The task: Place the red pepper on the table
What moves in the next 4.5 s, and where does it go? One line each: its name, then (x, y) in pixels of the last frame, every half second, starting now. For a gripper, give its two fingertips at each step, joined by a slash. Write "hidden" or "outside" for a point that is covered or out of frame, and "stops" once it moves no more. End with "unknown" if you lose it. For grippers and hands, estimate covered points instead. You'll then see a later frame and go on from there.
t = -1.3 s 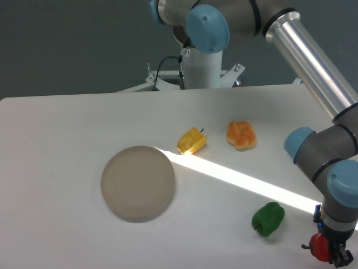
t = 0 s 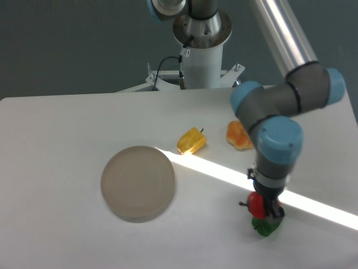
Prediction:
red pepper: (261, 205) (235, 180) (228, 176) (219, 181) (212, 184) (209, 186) stops
gripper: (265, 213)/(258, 194) (234, 184)/(230, 166) (232, 184)/(228, 167) (221, 190)/(217, 174) (216, 192)/(211, 176) (213, 193)/(206, 178) (214, 196)/(206, 177) (214, 196)/(206, 177) (220, 199)/(208, 174) (258, 201)/(245, 174)

